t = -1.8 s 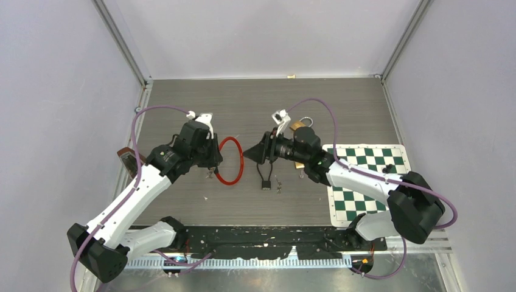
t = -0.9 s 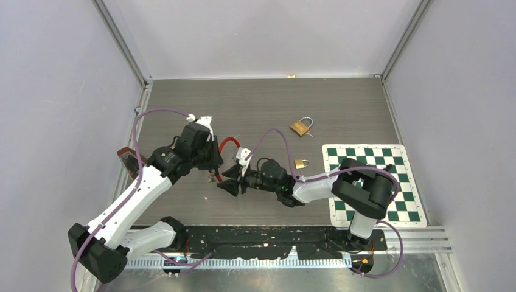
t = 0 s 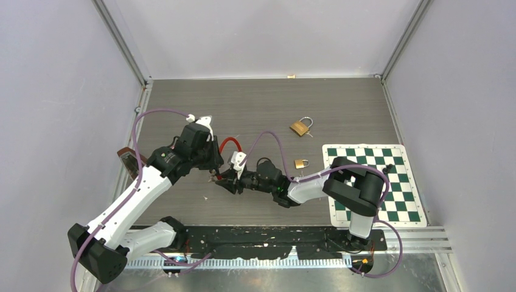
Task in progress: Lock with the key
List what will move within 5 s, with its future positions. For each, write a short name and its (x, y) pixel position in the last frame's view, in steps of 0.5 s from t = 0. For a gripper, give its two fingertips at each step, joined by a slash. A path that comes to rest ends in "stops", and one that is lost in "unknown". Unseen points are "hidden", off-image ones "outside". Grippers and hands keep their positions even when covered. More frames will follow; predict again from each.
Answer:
red cable lock: (229, 161) (228, 158) (227, 155) (228, 154) (229, 156) (228, 157) (227, 159) (227, 162) (227, 161) (233, 154) (235, 152)
silver keys of the red cable lock: (212, 177) (211, 173) (212, 170) (218, 172) (225, 175) (227, 176) (231, 176) (229, 179) (230, 178) (236, 169) (238, 166)
robot's left gripper: (218, 161)/(223, 161) (218, 161)/(223, 161) (218, 148)/(223, 149) (225, 157)/(230, 157) (227, 161)/(232, 161) (228, 161)/(233, 159) (224, 164)/(228, 161) (220, 171)/(223, 168) (219, 171)/(223, 167) (226, 160)/(229, 156) (226, 158)/(229, 154)
robot's right gripper: (216, 182)/(218, 176) (217, 177)/(218, 175) (214, 163)/(215, 161) (221, 172)/(227, 163) (240, 162)/(247, 154) (248, 155)/(259, 152) (242, 161)/(250, 159) (235, 169)/(244, 168) (235, 169)/(244, 169) (256, 161)/(264, 164) (244, 160)/(255, 161)

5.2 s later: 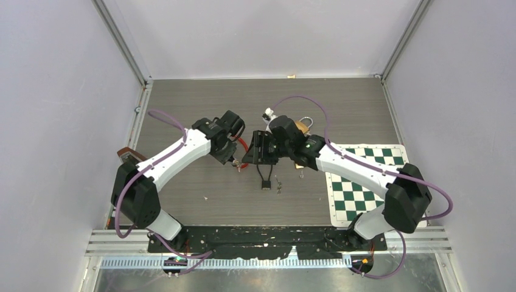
red cable lock: (235, 152) (234, 151) (231, 149) (227, 154) (222, 160) (220, 165) (222, 166) (223, 167) stops
silver keys of the red cable lock: (238, 166) (235, 169) (230, 174) (228, 184) (228, 193) (235, 196) (236, 198) (237, 198) (238, 198) (243, 198) (247, 198)
robot's left gripper: (226, 159)/(229, 155) (225, 156)/(228, 152) (221, 156)/(225, 153) (219, 173)/(223, 170) (220, 182)/(223, 179) (221, 188)/(232, 177) (219, 191)/(234, 182) (218, 189)/(235, 187) (222, 194)/(229, 194) (225, 199)/(227, 199) (236, 196)/(239, 195)
robot's right gripper: (243, 161)/(253, 162) (239, 167)/(247, 168) (245, 165)/(252, 164) (240, 169)/(247, 168) (239, 163)/(247, 161) (241, 161)/(242, 161) stops

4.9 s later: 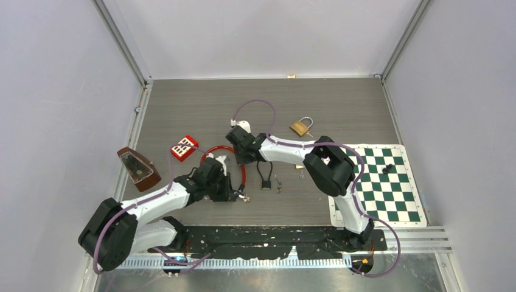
red cable lock: (223, 170) (228, 167) (232, 164) (234, 162) stops
silver keys of the red cable lock: (246, 198) (249, 195) (252, 192) (253, 191) (251, 191) (249, 192) hidden hidden hidden (250, 192) (251, 191)
robot's left gripper: (232, 197)/(235, 197) (238, 191)/(247, 190) (239, 190)/(242, 189) (238, 190)/(241, 189) (231, 187)/(239, 183) (234, 184)/(240, 181) stops
robot's right gripper: (240, 162)/(241, 162) (246, 156)/(247, 156) (253, 157)/(254, 157) (254, 157)/(255, 157) (251, 159)/(254, 160) (250, 167)/(263, 168) (248, 182)/(257, 176) (247, 192)/(252, 186) (246, 192)/(252, 186) (245, 165)/(254, 164) (250, 172)/(258, 172)

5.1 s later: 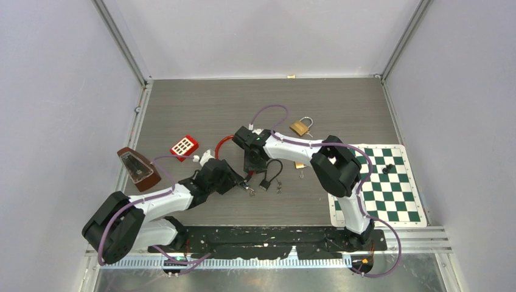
red cable lock: (235, 160) (233, 160) (231, 162) (232, 159) (232, 152) (231, 149) (231, 150) (232, 152) (235, 152) (238, 152) (241, 148)
silver keys of the red cable lock: (251, 191) (255, 190) (248, 193) (243, 193) (244, 186) (243, 177) (244, 178) (245, 183) (244, 187) stops
robot's left gripper: (234, 183)/(241, 178) (234, 183)/(243, 176) (234, 178)/(242, 171) (234, 174)/(237, 172) (232, 163)/(244, 155) (228, 167)/(244, 159) (231, 166)/(242, 161) (240, 171)/(243, 170) (243, 176)/(246, 174) (241, 176)/(245, 174) (241, 170)/(245, 169)
robot's right gripper: (250, 172)/(257, 172) (251, 172)/(253, 172) (249, 175)/(250, 176) (243, 176)/(244, 176) (244, 166)/(245, 167) (243, 158)/(244, 159) (242, 161)/(243, 162) (245, 170)/(246, 171) (244, 171)/(250, 177) (246, 171)/(248, 173) (245, 166)/(247, 168)

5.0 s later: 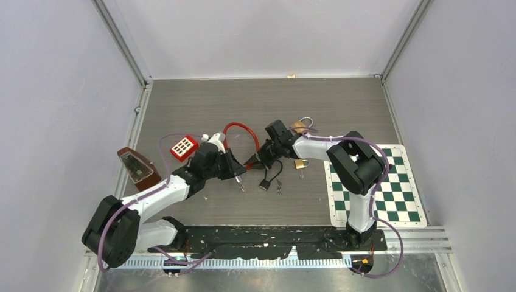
red cable lock: (241, 148) (243, 143) (239, 128) (239, 127) (232, 129) (229, 126) (233, 120) (234, 115) (235, 110) (232, 110) (230, 111)
silver keys of the red cable lock: (242, 187) (238, 182) (230, 166) (228, 168) (224, 163) (221, 161) (222, 154) (221, 153) (220, 153) (221, 152) (225, 158)
robot's left gripper: (241, 170)/(245, 169) (240, 162)/(246, 161) (238, 147)/(243, 147) (237, 148)/(241, 148) (231, 145)/(235, 144) (230, 141)/(233, 139) (233, 132)/(234, 128) (236, 127)/(236, 123) (236, 129)/(237, 126) (238, 131)/(239, 127) (239, 134)/(241, 127)
robot's right gripper: (245, 166)/(247, 168) (242, 162)/(243, 164) (236, 149)/(237, 151) (235, 146)/(237, 153) (234, 141)/(238, 155) (243, 139)/(247, 154) (248, 127)/(253, 141) (248, 119)/(249, 122) (248, 110)/(249, 113) (241, 115)/(242, 118) (237, 113)/(238, 115)

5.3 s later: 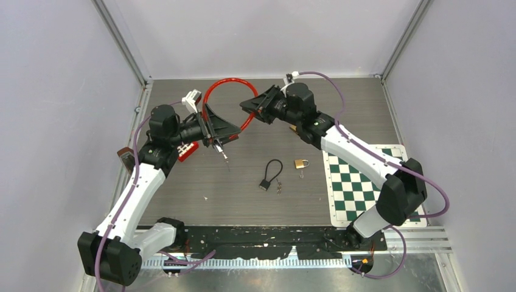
red cable lock: (231, 109) (232, 106) (232, 107) (232, 108) (232, 110) (231, 112) (232, 118) (232, 131) (233, 141) (231, 146) (228, 148)
silver keys of the red cable lock: (227, 163) (226, 159) (225, 159) (225, 159) (225, 158) (225, 157) (223, 163) (220, 169) (219, 174) stops
robot's left gripper: (238, 136)/(241, 129) (237, 136)/(240, 130) (238, 135)/(240, 130) (241, 133)/(242, 130) (241, 137)/(243, 133) (242, 131)/(243, 128) (241, 141)/(243, 139) (233, 155)/(237, 154) (231, 162)/(235, 160) stops
robot's right gripper: (241, 106)/(243, 108) (242, 102)/(244, 104) (240, 105)/(242, 107) (241, 107)/(243, 109) (241, 111)/(243, 113) (239, 114)/(240, 116) (239, 117)/(241, 119) (235, 142)/(237, 147) (229, 151)/(235, 164) (233, 152)/(240, 169) (234, 150)/(240, 157)

